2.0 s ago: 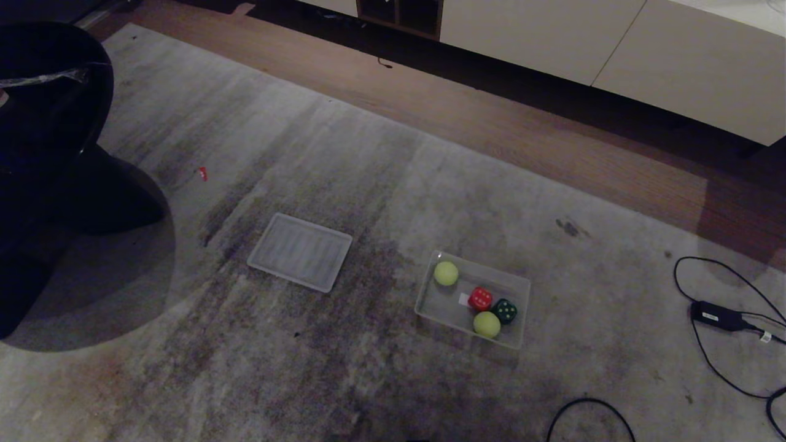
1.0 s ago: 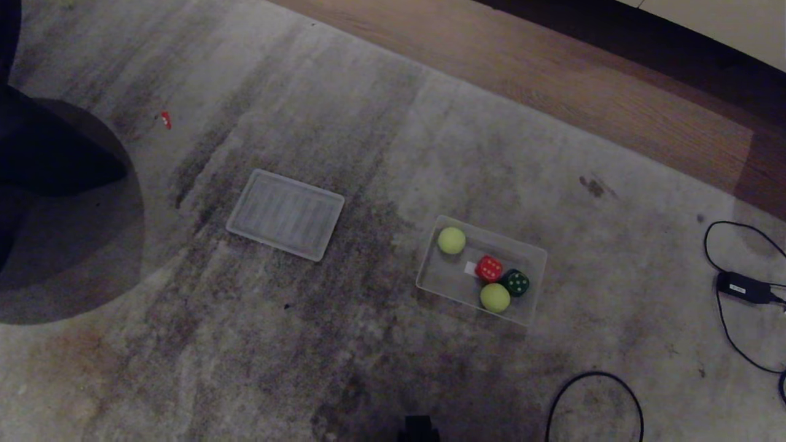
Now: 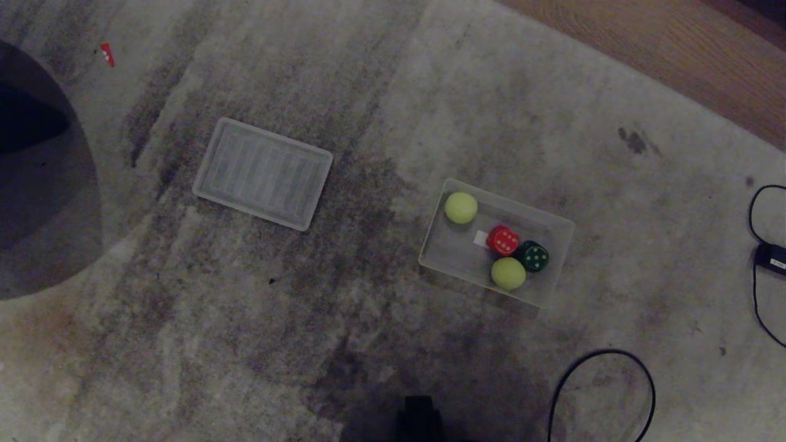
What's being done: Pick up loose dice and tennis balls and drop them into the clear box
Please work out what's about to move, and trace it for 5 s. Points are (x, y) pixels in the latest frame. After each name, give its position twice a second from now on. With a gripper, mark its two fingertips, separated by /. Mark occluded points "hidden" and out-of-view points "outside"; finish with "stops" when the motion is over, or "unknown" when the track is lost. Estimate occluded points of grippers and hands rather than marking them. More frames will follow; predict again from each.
tan die: hidden hidden hidden hidden (605, 258) (558, 215) (520, 220) (507, 212) (497, 206) stops
right gripper: outside outside outside outside (581, 241)/(585, 257) (546, 198)/(549, 217) (526, 211)/(531, 231) (544, 229)/(550, 242) (586, 268)/(592, 276) (658, 333)/(662, 339) outside

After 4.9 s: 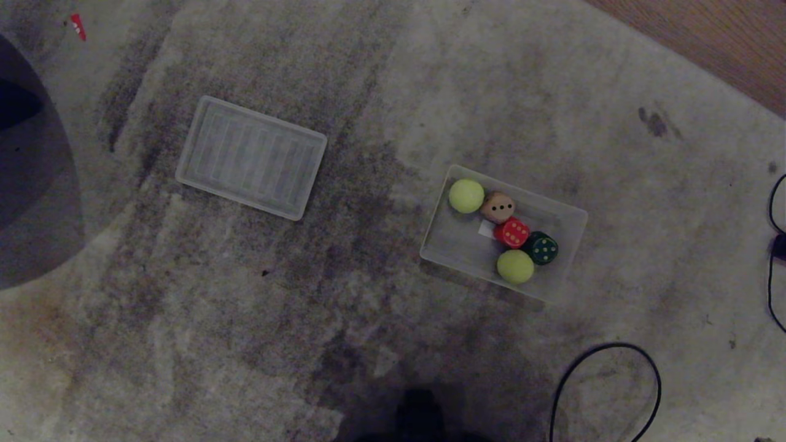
tan die: (497, 206) (497, 206) (497, 206) (497, 206) (495, 211) (489, 224) (482, 239) (476, 254) (472, 271) (468, 287) (466, 304)

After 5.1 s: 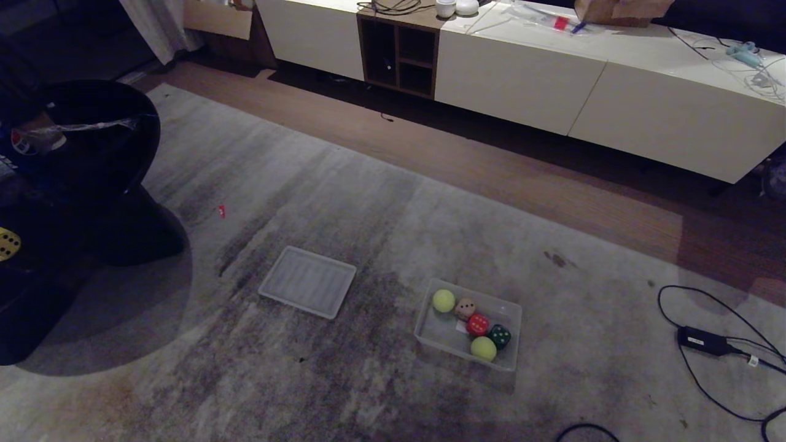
tan die: (465, 308) (463, 325) (462, 344) (461, 360) (461, 366) (491, 380) (516, 384) (519, 384) (520, 385) (521, 386) hidden
yellow die: (2, 244) (27, 255) (53, 266) (74, 279) (81, 283) (148, 264) (188, 240) (193, 237) (194, 237) (241, 226) (335, 203)

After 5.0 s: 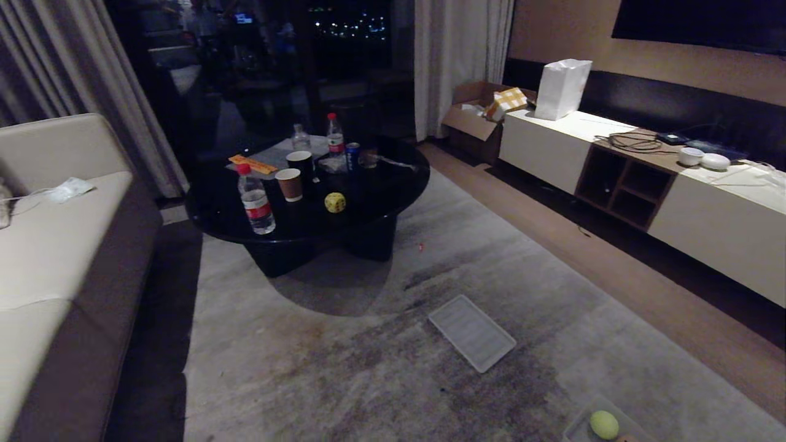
yellow die: (335, 203) (419, 195) (459, 196) (464, 211) (472, 232) (482, 255) (491, 279) (507, 319) (522, 359) (532, 384) (533, 386)

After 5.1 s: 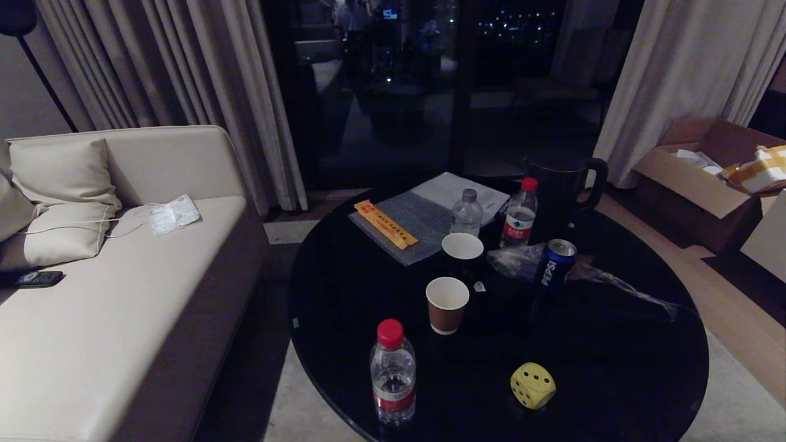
right gripper: outside outside outside outside outside (678, 381)/(680, 375) (577, 354)/(586, 347) (544, 365)/(574, 341) (535, 392)/(562, 357) (525, 402)/(553, 364) (518, 395)/(547, 362)

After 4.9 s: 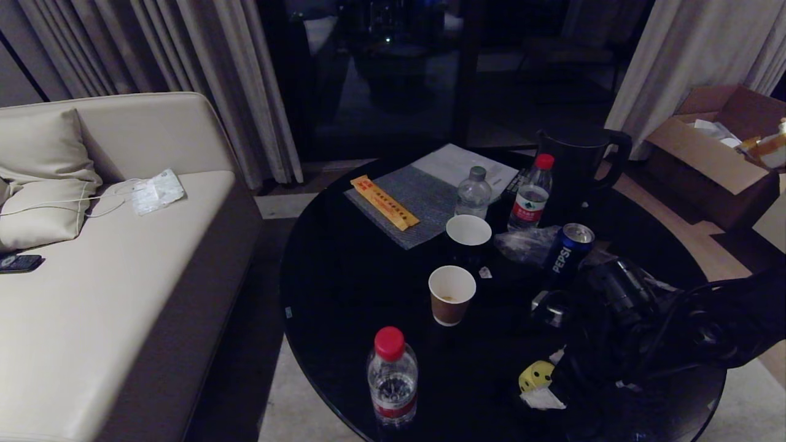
yellow die: (542, 384) (547, 378) (578, 365) hidden hidden hidden hidden hidden hidden hidden hidden
right gripper: (517, 398)/(547, 362) (522, 389)/(548, 363) (553, 371)/(578, 352) outside outside outside outside outside outside outside outside

